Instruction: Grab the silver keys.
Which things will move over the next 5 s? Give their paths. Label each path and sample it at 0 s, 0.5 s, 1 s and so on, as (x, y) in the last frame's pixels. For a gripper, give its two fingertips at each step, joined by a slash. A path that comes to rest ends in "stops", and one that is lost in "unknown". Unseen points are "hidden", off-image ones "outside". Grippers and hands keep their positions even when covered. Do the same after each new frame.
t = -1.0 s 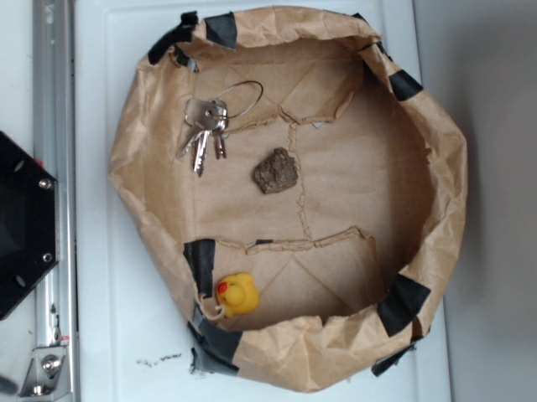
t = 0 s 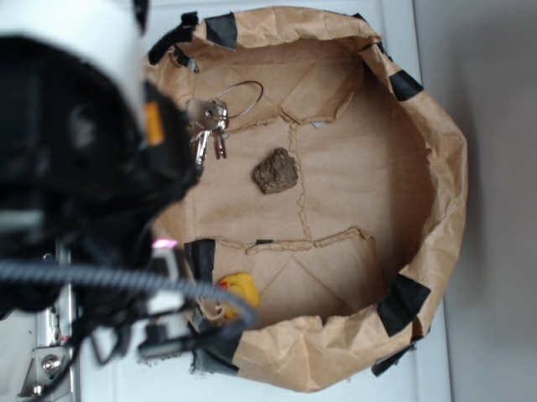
brown rock: (275, 171) (275, 171) (275, 171) (275, 171) (275, 171) (275, 171) (275, 171) (275, 171) (276, 171) (281, 169) (293, 165)
robot's right gripper: (135, 156)/(157, 278) (218, 124)/(250, 216) (222, 110)/(257, 189) (229, 124)/(257, 201) (229, 124)/(257, 201) (223, 108)/(249, 182) (202, 79)/(221, 156) (204, 79)/(221, 155) (220, 85)/(238, 157) (234, 83)/(253, 153) (249, 71)/(270, 141)

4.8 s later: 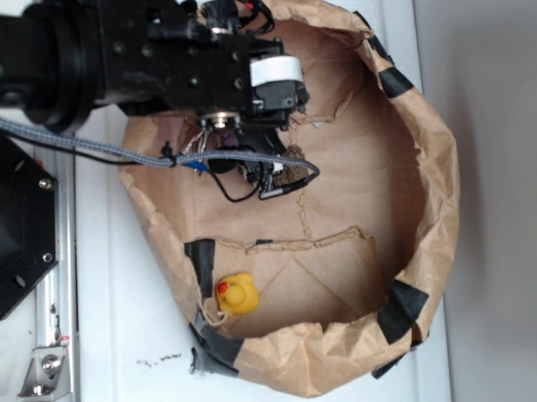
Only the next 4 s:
brown rock: (288, 167) (300, 164) (312, 160) (317, 159) (317, 159) (317, 159) (317, 159) hidden hidden
robot's right gripper: (243, 76)/(263, 147) (255, 64)/(275, 134) (237, 72)/(251, 131) (228, 98)/(234, 125) (225, 101)/(229, 121) (220, 106)/(225, 127) (195, 170)/(203, 194) (244, 171)/(254, 194) (259, 180)/(267, 203)

